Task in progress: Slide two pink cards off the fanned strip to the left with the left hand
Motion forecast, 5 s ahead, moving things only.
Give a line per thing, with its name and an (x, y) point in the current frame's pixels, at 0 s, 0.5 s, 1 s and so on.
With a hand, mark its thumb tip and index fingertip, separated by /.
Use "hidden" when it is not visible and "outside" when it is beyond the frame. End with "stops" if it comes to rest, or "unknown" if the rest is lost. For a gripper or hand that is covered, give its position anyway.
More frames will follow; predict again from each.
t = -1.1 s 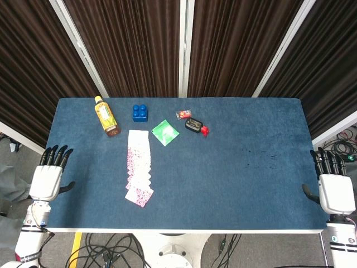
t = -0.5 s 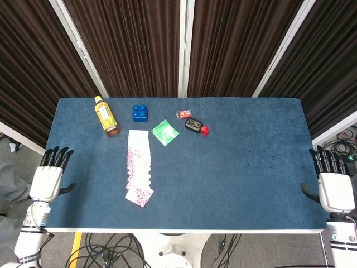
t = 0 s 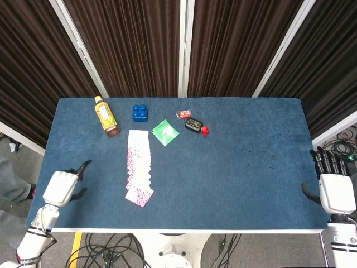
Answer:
pink patterned card: (139, 195) (139, 195) (139, 195) (138, 195) (134, 195) (123, 191) (120, 190) (120, 190) (120, 190) (118, 188) (108, 179)
left robot hand: (86, 189)/(91, 160) (104, 204)/(118, 187) (115, 208)/(128, 195) (121, 208)/(134, 195) (120, 206)/(132, 194) (108, 201)/(119, 188) (99, 194)/(110, 180) (105, 200)/(117, 186) (109, 201)/(122, 186) (106, 201)/(117, 187) (98, 193)/(107, 179)
right robot hand: (302, 183)/(311, 150) (300, 184)/(308, 151) (299, 184)/(307, 151) (299, 184)/(306, 151) (299, 183)/(306, 150) (298, 184)/(304, 151) (296, 184)/(301, 151) (295, 184)/(301, 151) (296, 184)/(302, 151) (293, 183)/(299, 150) (291, 183)/(296, 150)

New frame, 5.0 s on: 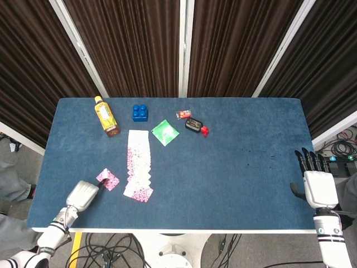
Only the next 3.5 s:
pink patterned card: (108, 179) (99, 171) stops
pink patterned card: (140, 193) (140, 193) (140, 193) (140, 193) (131, 192) (119, 192) (107, 192) (99, 192)
left robot hand: (98, 193)/(107, 179) (90, 183)/(100, 168) (112, 203)/(124, 189) (121, 203)/(134, 190) (118, 205)/(130, 191) (107, 205)/(118, 191) (96, 206)/(106, 190) (88, 206)/(98, 190)

